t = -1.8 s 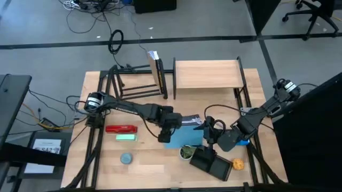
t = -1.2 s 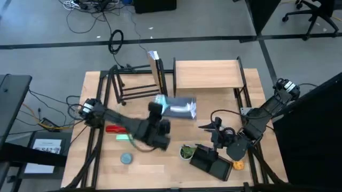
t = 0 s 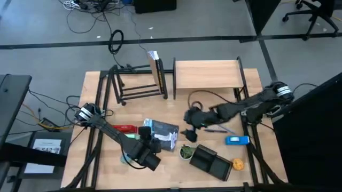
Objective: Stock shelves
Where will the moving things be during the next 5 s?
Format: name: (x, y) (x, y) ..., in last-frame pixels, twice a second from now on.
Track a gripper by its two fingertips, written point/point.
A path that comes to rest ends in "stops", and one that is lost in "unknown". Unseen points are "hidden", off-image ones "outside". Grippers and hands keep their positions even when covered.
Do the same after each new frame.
Acadia book: (155, 72) (155, 72) (155, 72) (155, 72) (155, 72) (155, 72) (155, 71) (155, 70) (155, 65) (161, 84) (161, 112)
left gripper: (155, 141)/(153, 139) (156, 136)/(153, 134) (159, 136)/(157, 134) (163, 136)/(160, 135) (166, 135)/(163, 135) (163, 112)/(158, 112) (160, 89)/(153, 89) (157, 70)/(149, 70) (156, 68)/(151, 67) (157, 87)/(155, 85) (153, 112)/(151, 110)
right gripper: (180, 133)/(181, 132) (176, 131)/(177, 129) (183, 133)/(185, 130) (191, 135)/(192, 131) (199, 137)/(199, 132) stops

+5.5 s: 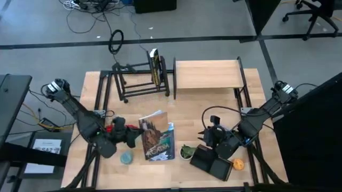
Acadia book: (156, 135) (159, 140) (162, 141) (163, 142) stops
black Outsiders book: (156, 70) (156, 70) (156, 70) (156, 70) (156, 70) (156, 70) (156, 70) (156, 69) (157, 69) (153, 60) (161, 114)
left gripper: (144, 131)/(144, 130) (148, 133)/(148, 132) (151, 134)/(150, 132) (152, 135)/(151, 133) (155, 125)/(153, 119) (161, 109)/(156, 96) (163, 92)/(155, 81) (162, 74)/(152, 71) (158, 72)/(154, 70) (153, 66)/(150, 64) (156, 120)/(155, 117)

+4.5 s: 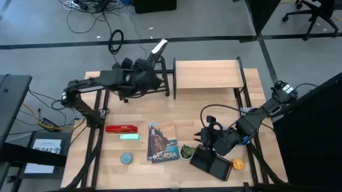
black Outsiders book: (153, 60) (161, 114) (162, 136) (163, 140) (163, 141) stops
left gripper: (153, 66)/(150, 64) (156, 120)/(155, 117) (158, 142)/(158, 139) (159, 145)/(159, 143) (159, 145)/(159, 143) (161, 143)/(161, 141) (161, 143)/(161, 141) (159, 147)/(157, 143) (158, 138)/(154, 131) (151, 114)/(146, 106) (149, 102)/(143, 94)
right gripper: (194, 139)/(194, 134) (195, 141)/(195, 137) (195, 142)/(196, 137) (195, 142)/(195, 137) (194, 142)/(195, 137) (194, 142)/(194, 137) (195, 142)/(195, 138) (199, 145)/(199, 140) (211, 146)/(210, 141) (225, 119)/(224, 117) (222, 113)/(222, 110)

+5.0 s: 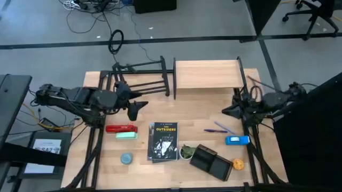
left gripper: (149, 102)/(143, 94) (143, 105)/(140, 98) (140, 107)/(137, 99) (136, 108)/(134, 100) (135, 108)/(132, 100) (136, 108)/(132, 99) (132, 100)/(127, 92) (131, 97)/(126, 89) stops
right gripper: (222, 113)/(222, 110) (214, 108)/(214, 106) (214, 105)/(214, 103) (213, 103)/(213, 101) (213, 103)/(213, 101) (213, 104)/(213, 102) (216, 109)/(216, 107) stops

